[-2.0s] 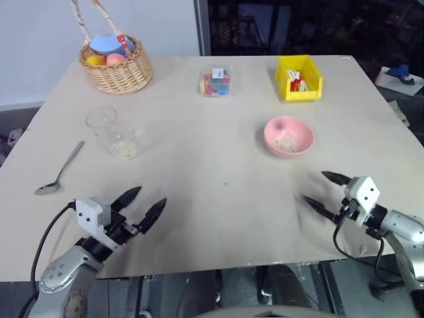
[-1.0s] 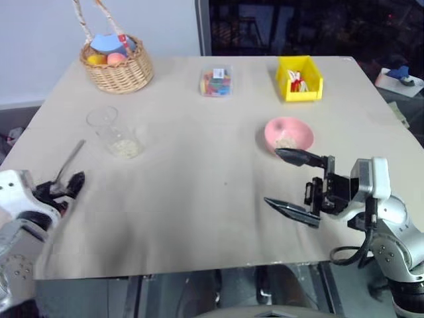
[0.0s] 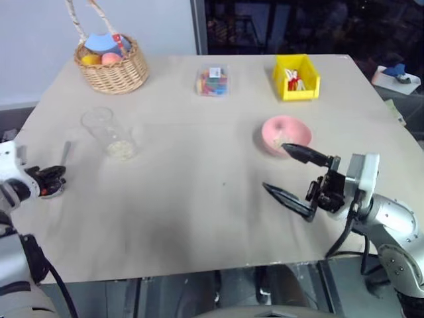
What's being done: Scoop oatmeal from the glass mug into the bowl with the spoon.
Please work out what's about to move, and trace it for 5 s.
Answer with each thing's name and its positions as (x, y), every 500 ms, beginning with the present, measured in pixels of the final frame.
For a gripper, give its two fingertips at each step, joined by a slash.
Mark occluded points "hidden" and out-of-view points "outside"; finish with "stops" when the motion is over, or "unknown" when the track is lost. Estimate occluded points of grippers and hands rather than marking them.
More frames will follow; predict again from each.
metal spoon: (58, 174) (107, 198) (196, 156) (217, 140) (220, 142) (224, 142) (229, 144) stops
glass mug with oatmeal: (111, 134) (125, 131) (114, 134) (110, 136) (103, 139) (105, 136) (103, 137) (104, 136) (105, 136) (104, 136) (113, 134)
left gripper: (64, 167)/(66, 169) (108, 196)/(112, 198) (196, 155)/(199, 158) (218, 138)/(221, 141) (170, 146)/(191, 164) (57, 144)/(81, 148) (72, 134)/(95, 142) (71, 160)/(93, 166) (89, 158)/(113, 164) (103, 156)/(130, 162) (112, 154)/(142, 150)
right gripper: (281, 145)/(262, 184) (271, 154)/(260, 187) (248, 129)/(232, 143) (233, 119)/(226, 123) (234, 119)/(230, 121) (238, 119)/(234, 121) (244, 122)/(240, 124) stops

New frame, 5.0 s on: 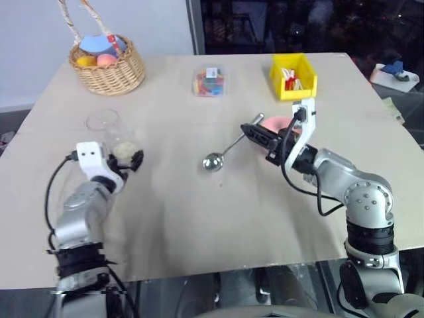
metal spoon: (231, 146) (231, 148) (232, 148) (234, 149) (236, 149) (236, 148) (237, 145) (240, 101) (245, 62) (246, 68) (254, 84)
glass mug with oatmeal: (113, 134) (133, 132) (137, 131) (142, 130) (146, 129) (149, 130) (149, 128) (162, 101) (193, 86) (226, 83) (245, 87)
left gripper: (112, 154)/(142, 150) (133, 152)/(165, 150) (134, 147)/(166, 148) (125, 138)/(154, 141) (115, 128)/(142, 135) (121, 127)/(141, 132) (126, 122)/(134, 124) (136, 87)/(141, 89) (168, 68)/(173, 70) (202, 63)/(206, 66) (224, 67)/(228, 69)
right gripper: (244, 124)/(240, 126) (244, 126)/(240, 128) (246, 126)/(242, 128) (248, 127)/(244, 129) (250, 127)/(246, 129) (251, 126)/(247, 128) (252, 124)/(248, 126) (257, 77)/(252, 79) (262, 34)/(257, 36) (255, 46)/(250, 49) (262, 65)/(258, 67)

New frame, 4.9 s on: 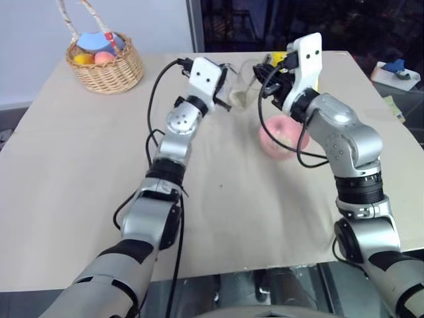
metal spoon: (252, 83) (263, 88) (283, 84) (306, 82) (310, 92) (303, 111) (300, 72) (262, 85) (231, 118) (218, 125) (213, 125)
glass mug with oatmeal: (243, 85) (251, 94) (256, 98) (258, 100) (252, 98) (239, 94) (232, 99) (236, 105) (221, 123) (211, 128) (207, 130)
left gripper: (223, 65)/(227, 68) (231, 74)/(235, 76) (237, 78)/(241, 80) (241, 80)/(244, 83) (233, 78)/(237, 81) (219, 72)/(223, 75) (211, 80)/(215, 83) (214, 89)/(218, 91) (200, 112)/(205, 113) (186, 123)/(199, 125) (176, 135)/(193, 137)
right gripper: (258, 65)/(253, 67) (281, 64)/(277, 66) (304, 66)/(299, 68) (327, 68)/(322, 70) (328, 77)/(324, 79) (313, 93)/(307, 96) (318, 48)/(313, 51) (278, 62)/(273, 64) (276, 101)/(261, 118) (295, 138)/(277, 162) (313, 164)/(295, 190)

